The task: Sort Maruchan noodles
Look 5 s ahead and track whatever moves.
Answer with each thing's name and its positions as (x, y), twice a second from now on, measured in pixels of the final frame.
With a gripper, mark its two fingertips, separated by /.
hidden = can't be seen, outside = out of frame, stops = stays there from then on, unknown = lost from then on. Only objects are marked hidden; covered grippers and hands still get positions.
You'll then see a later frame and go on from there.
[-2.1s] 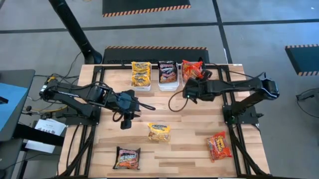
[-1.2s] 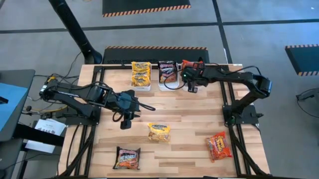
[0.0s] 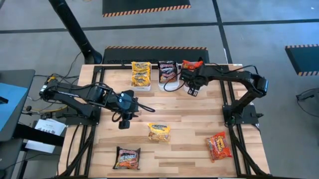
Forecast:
robot's left gripper: (139, 112)/(138, 116) (139, 112)/(138, 116) (139, 112)/(138, 116) (138, 112)/(137, 116) (138, 112)/(137, 116) (136, 111)/(135, 116) (129, 102)/(130, 106) (123, 98)/(124, 103) (125, 99)/(125, 104) stops
robot's right gripper: (195, 84)/(197, 80) (197, 83)/(199, 80) (196, 85)/(198, 82) (196, 83)/(198, 80) (196, 82)/(198, 80) (196, 84)/(198, 81) (193, 87)/(196, 84) (196, 93)/(198, 90) (196, 104)/(197, 100) (195, 108)/(196, 105) (195, 109)/(197, 105)

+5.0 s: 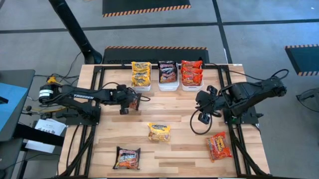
black noodle packet: (131, 102) (131, 103) (136, 108) (144, 110) (151, 108) (156, 107) stops
robot's left gripper: (127, 100)/(127, 104) (129, 105)/(129, 106) (134, 109)/(134, 109) (144, 111)/(144, 111) (150, 109)/(150, 109) (154, 106)/(154, 106) stops
robot's right gripper: (195, 109)/(197, 105) (195, 108)/(196, 105) (195, 108)/(196, 105) (195, 109)/(196, 105) (190, 108)/(192, 103) (182, 105)/(184, 99) (170, 102)/(171, 97) (164, 97)/(166, 95) (163, 97)/(165, 95) (163, 99)/(165, 97) (160, 94)/(162, 93)

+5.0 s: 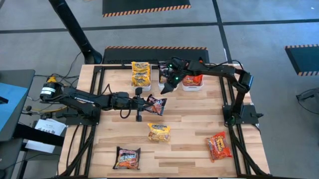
robot's left gripper: (154, 105)/(154, 105) (153, 105)/(153, 105) (153, 104)/(153, 104) (153, 104)/(153, 104) (153, 103)/(153, 103) (154, 101)/(154, 101) (154, 100)/(154, 100) (146, 97)/(146, 97) (143, 106)/(143, 106) (142, 111)/(142, 111) (142, 112)/(142, 112)
robot's right gripper: (160, 94)/(162, 93) (157, 103)/(157, 98) (157, 103)/(156, 98) (155, 106)/(154, 101) (154, 106)/(153, 100) (153, 104)/(153, 98) (155, 104)/(155, 102) (155, 108)/(155, 103) (152, 108)/(151, 100) (149, 112)/(148, 104) (153, 111)/(152, 104)

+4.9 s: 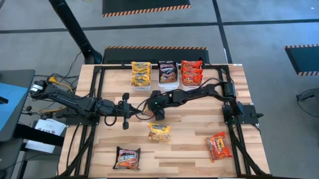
black noodle packet: (153, 107) (154, 105) (159, 97) (164, 87) (170, 77) (170, 76) (169, 76) (169, 77) (168, 78) stops
robot's right gripper: (152, 112)/(151, 104) (154, 108)/(154, 106) (157, 105)/(157, 105) (162, 81)/(162, 81) (167, 77)/(167, 77) (166, 76)/(165, 74) (163, 78)/(162, 74) (168, 83)/(168, 79) (171, 82)/(172, 80) (173, 81)/(174, 78) (166, 80)/(166, 78)

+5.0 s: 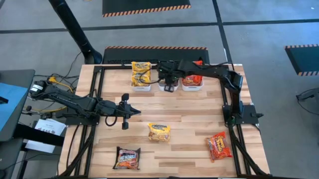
robot's right gripper: (167, 80)/(168, 78) (159, 81)/(160, 79) (163, 79)/(164, 78) (167, 79)/(167, 78) (166, 85)/(167, 83) (171, 88)/(172, 86) (173, 93)/(174, 91) (168, 90)/(168, 88) (175, 97)/(176, 95) (183, 110)/(184, 108) (192, 129)/(192, 127)

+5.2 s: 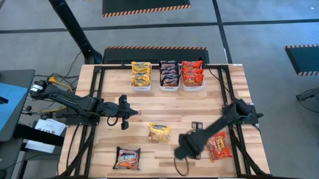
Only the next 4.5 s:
red noodle packet: (219, 146) (219, 146) (219, 146) (219, 146) (219, 146) (219, 146) (219, 146) (219, 146) (217, 140) (209, 127)
robot's right gripper: (197, 139)/(197, 136) (207, 151)/(208, 149) (214, 159)/(217, 155) (215, 157)/(222, 152) (220, 144)/(226, 141) (219, 147)/(224, 144) (216, 150)/(222, 147) (214, 150)/(216, 149) (217, 145)/(217, 145) (212, 133)/(212, 133)

